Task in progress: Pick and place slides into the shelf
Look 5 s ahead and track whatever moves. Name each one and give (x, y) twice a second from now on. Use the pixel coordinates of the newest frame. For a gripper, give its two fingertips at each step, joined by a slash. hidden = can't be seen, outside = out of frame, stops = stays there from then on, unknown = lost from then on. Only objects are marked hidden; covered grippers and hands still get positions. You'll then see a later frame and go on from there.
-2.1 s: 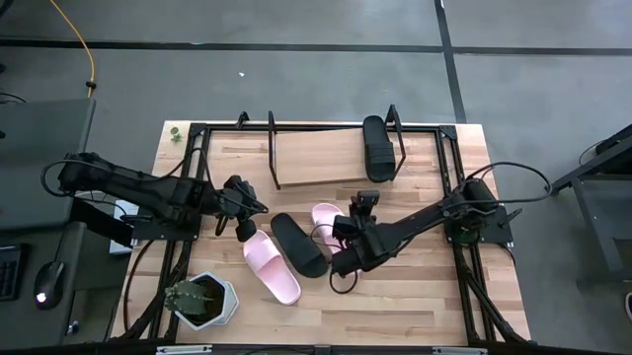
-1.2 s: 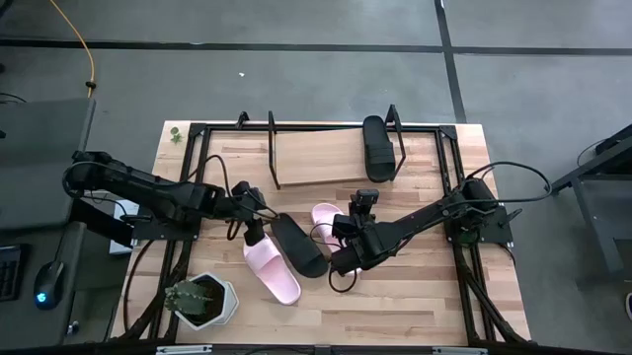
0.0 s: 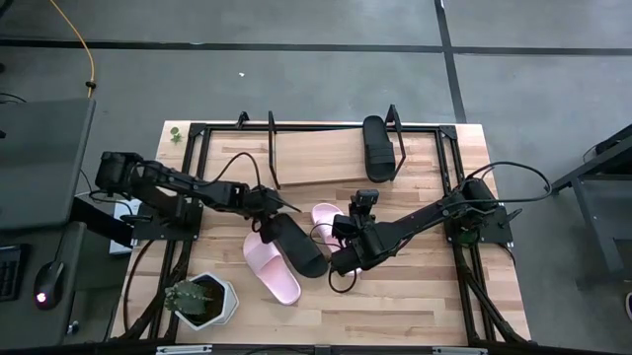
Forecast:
black slide sandal: (298, 245) (298, 245) (299, 246) (299, 247) (298, 248) (297, 248) (297, 248) (297, 247) (293, 244) (290, 242) (286, 241)
robot's left gripper: (278, 214)/(281, 225) (279, 217)/(282, 227) (280, 219)/(282, 228) (281, 218)/(283, 224) (281, 218)/(283, 224) (281, 219)/(282, 221) (282, 219)/(282, 219) (282, 219)/(282, 219) (284, 214)/(284, 215) (280, 208)/(280, 208) (271, 205)/(271, 205)

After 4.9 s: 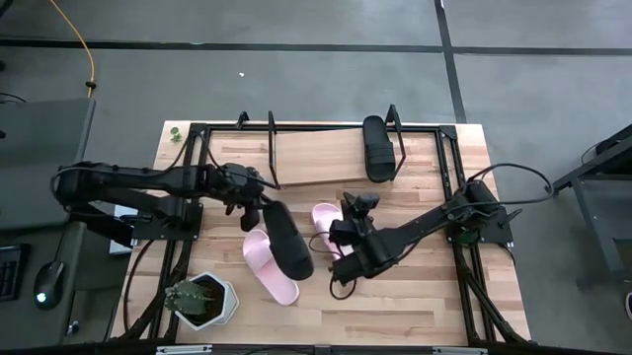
black slide sandal: (287, 240) (279, 245) (281, 239) (286, 234) (293, 230) (296, 230) (298, 232) (300, 235) (302, 237) (303, 236) (302, 243)
robot's left gripper: (273, 205)/(273, 205) (266, 208)/(266, 208) (269, 200)/(269, 200) (270, 194)/(270, 194) (277, 189)/(277, 190) (279, 189)/(279, 189) (281, 191)/(281, 191) (287, 196)/(287, 196) (289, 197)/(289, 198) (289, 197)/(289, 198) (288, 186)/(288, 191)
robot's right gripper: (342, 199)/(345, 193) (325, 232)/(328, 224) (313, 250)/(314, 242) (309, 260)/(309, 253) (309, 263)/(308, 256) (309, 263)/(309, 256) (310, 262)/(310, 255) (312, 255)/(312, 249) (313, 253)/(313, 246) (314, 248)/(314, 247) (313, 247)/(313, 247)

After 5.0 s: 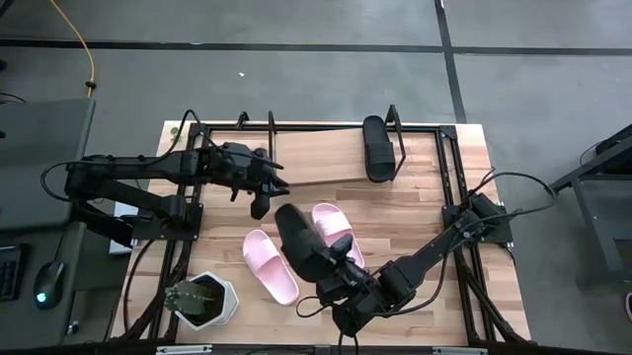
black slide sandal: (302, 243) (313, 225) (325, 209) (339, 194) (354, 181) (365, 167) (374, 149) (357, 144) (337, 122) (344, 128) (348, 134)
robot's left gripper: (288, 186)/(288, 191) (276, 172)/(279, 179) (281, 176)/(282, 183) (292, 201)/(291, 208) (293, 216)/(290, 224) (291, 231)/(288, 239) stops
robot's right gripper: (313, 247)/(313, 247) (322, 236)/(322, 236) (337, 213)/(337, 213) (350, 206)/(350, 206) (372, 187)/(372, 187) (380, 174)/(380, 174) (385, 157)/(385, 157) (371, 146)/(371, 146) (352, 119)/(352, 119) (357, 125)/(357, 125) (360, 137)/(360, 137)

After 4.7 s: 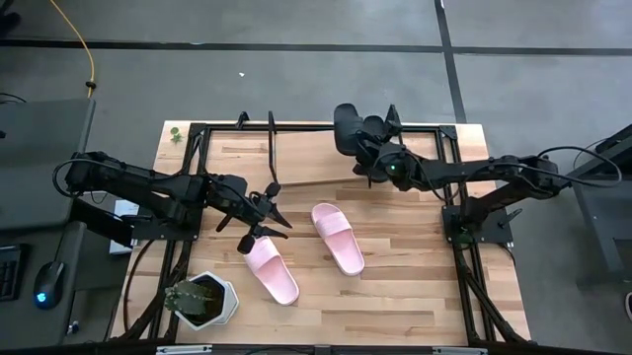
black slide sandal: (348, 130) (348, 136) (348, 142) (349, 148) (349, 150) stops
robot's right gripper: (360, 131)/(360, 131) (359, 140)/(359, 140) (353, 145)/(353, 145) (358, 151)/(358, 151) (359, 154)/(359, 154) (360, 158)/(360, 158) (362, 163)/(362, 163) (362, 166)/(364, 160) (358, 171)/(361, 163) (353, 182)/(356, 174) (350, 198)/(354, 189)

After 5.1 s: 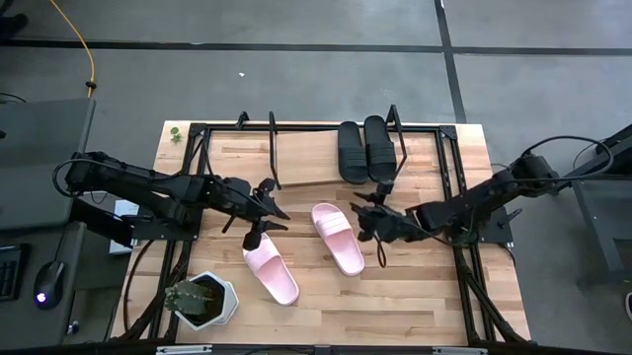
robot's left gripper: (289, 220)/(287, 228) (287, 222)/(285, 230) (279, 234)/(278, 242) (274, 247)/(273, 255) (270, 247)/(270, 255) (264, 229)/(265, 237) (261, 218)/(262, 225) (264, 223)/(265, 229) (266, 225)/(267, 232) (269, 223)/(270, 230) (269, 219)/(270, 226)
robot's right gripper: (350, 203)/(353, 194) (344, 219)/(346, 210) (346, 220)/(348, 210) (346, 220)/(348, 210) (347, 217)/(349, 207) (346, 217)/(348, 207) (346, 217)/(348, 207) (346, 217)/(348, 207) (345, 220)/(347, 211) (329, 233)/(329, 223) (301, 245)/(300, 236)

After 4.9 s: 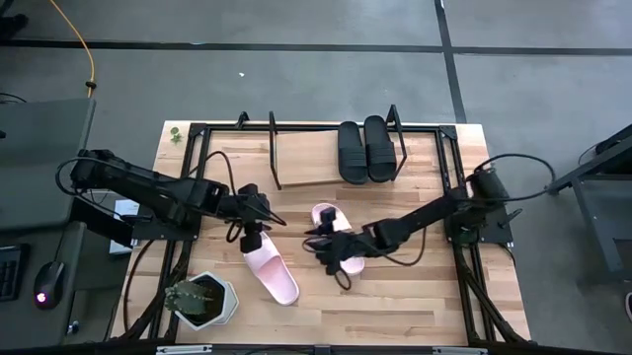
pink slide sandal: (271, 266) (271, 266) (271, 266) (271, 266) (271, 266) (271, 266) (272, 263) (272, 263) (276, 250) (281, 237) (292, 226)
robot's right gripper: (306, 243)/(305, 233) (297, 247)/(296, 237) (287, 250)/(286, 241) (278, 260)/(275, 251) (276, 258)/(274, 249) (274, 254)/(273, 246) (274, 250)/(273, 244) (274, 247)/(274, 246) (278, 239)/(278, 239) (284, 227)/(284, 227) (296, 217)/(296, 217)

